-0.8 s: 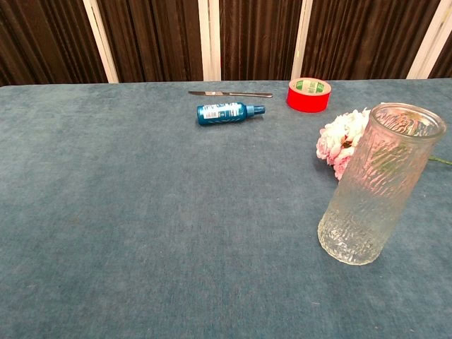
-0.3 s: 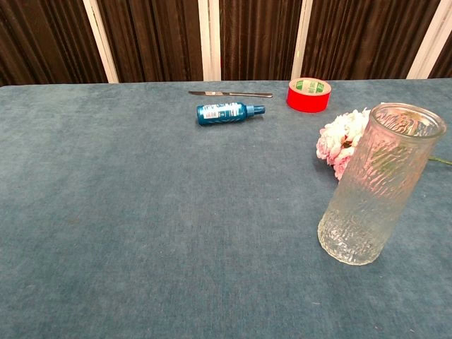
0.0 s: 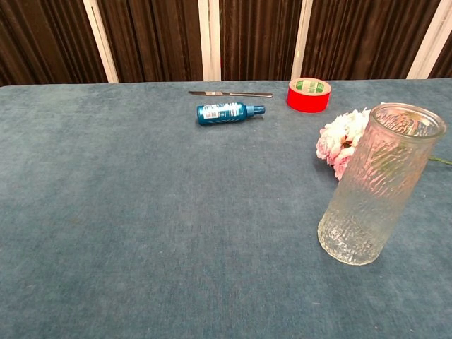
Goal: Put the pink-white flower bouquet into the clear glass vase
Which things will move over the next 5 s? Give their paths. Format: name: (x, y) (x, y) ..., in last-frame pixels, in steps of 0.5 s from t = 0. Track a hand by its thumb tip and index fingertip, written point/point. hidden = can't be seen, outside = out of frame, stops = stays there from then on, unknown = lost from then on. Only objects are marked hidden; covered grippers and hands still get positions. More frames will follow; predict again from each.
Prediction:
pink-white flower bouquet: (373, 148) (373, 148) (373, 148) (373, 148) (373, 148) (372, 149) (373, 152) (374, 132) (389, 56) (411, 8) (425, 1)
right robot hand: outside outside outside (432, 167)/(399, 102) (403, 164)/(375, 124) (386, 160)/(363, 128) (380, 157)/(357, 130) (385, 132)/(364, 109) outside outside outside

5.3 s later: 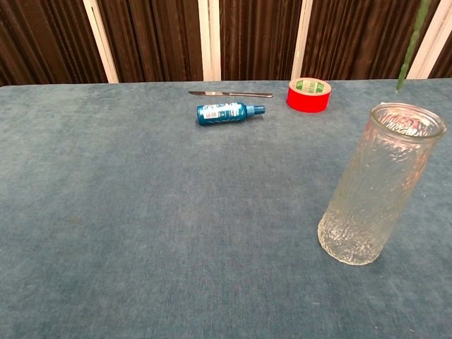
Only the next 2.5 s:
pink-white flower bouquet: (427, 1) (438, 4) (424, 18) (394, 67) stops

